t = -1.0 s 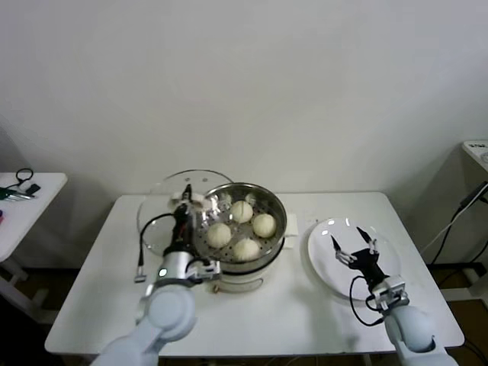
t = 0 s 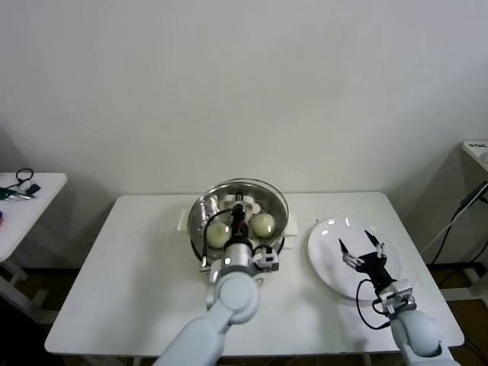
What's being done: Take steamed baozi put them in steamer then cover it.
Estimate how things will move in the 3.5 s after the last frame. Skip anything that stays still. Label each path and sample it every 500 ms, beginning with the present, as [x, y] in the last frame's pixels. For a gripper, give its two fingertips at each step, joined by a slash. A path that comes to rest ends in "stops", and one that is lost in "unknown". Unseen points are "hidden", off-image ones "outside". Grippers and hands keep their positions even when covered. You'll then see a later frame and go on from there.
robot's left gripper: [239, 189]/[240, 191] [239, 190]/[239, 193] [239, 193]/[239, 195] [237, 194]/[237, 197] [238, 188]/[239, 204] [230, 186]/[235, 209] [203, 188]/[216, 210] [152, 206]/[181, 221]

